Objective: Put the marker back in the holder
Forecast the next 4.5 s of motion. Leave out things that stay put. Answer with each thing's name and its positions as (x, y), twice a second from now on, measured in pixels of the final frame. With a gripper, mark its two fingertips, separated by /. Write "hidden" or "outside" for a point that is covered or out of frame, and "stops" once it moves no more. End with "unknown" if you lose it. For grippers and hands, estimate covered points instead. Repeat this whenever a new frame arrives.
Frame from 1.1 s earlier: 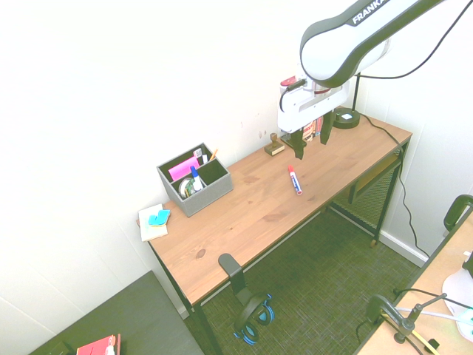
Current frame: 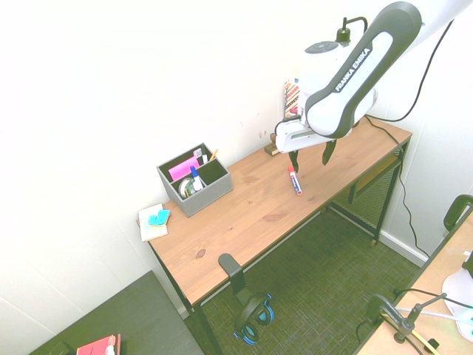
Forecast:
red-capped marker: (295, 180) (295, 180) (295, 180) (288, 175) (279, 170) (254, 154) (225, 162) (216, 171) (212, 176) (208, 181)
gripper: (322, 162)/(297, 170) (320, 175)/(296, 182) (314, 179)/(294, 185) (305, 185)/(295, 187) (300, 185)/(298, 185) (256, 158)/(253, 158) (229, 170)/(226, 169) (220, 178)/(217, 177) (220, 178)/(217, 177) (224, 171)/(213, 167)

